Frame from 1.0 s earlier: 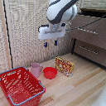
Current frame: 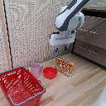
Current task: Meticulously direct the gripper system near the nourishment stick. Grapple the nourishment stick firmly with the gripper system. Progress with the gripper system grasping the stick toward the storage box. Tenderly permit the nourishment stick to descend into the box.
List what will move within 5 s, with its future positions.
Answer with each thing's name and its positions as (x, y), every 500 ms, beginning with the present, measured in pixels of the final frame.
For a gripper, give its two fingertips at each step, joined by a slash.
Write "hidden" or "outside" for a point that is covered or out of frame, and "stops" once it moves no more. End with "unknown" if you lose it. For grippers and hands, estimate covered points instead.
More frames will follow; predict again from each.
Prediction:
yellow and red snack box: (65, 67) (65, 67) (65, 67) (65, 65) (65, 63) (65, 60) (64, 49) (56, 45) (46, 48) (35, 55) (27, 63)
gripper: (66, 50)/(57, 51) (66, 55)/(58, 56) (67, 60)/(58, 61) (67, 64)/(59, 65) (65, 64)/(61, 65) (66, 56)/(64, 56) (65, 44)/(63, 44) (57, 41)/(55, 41) (46, 43)/(43, 43) (35, 46)/(32, 46) (25, 49)/(21, 49)

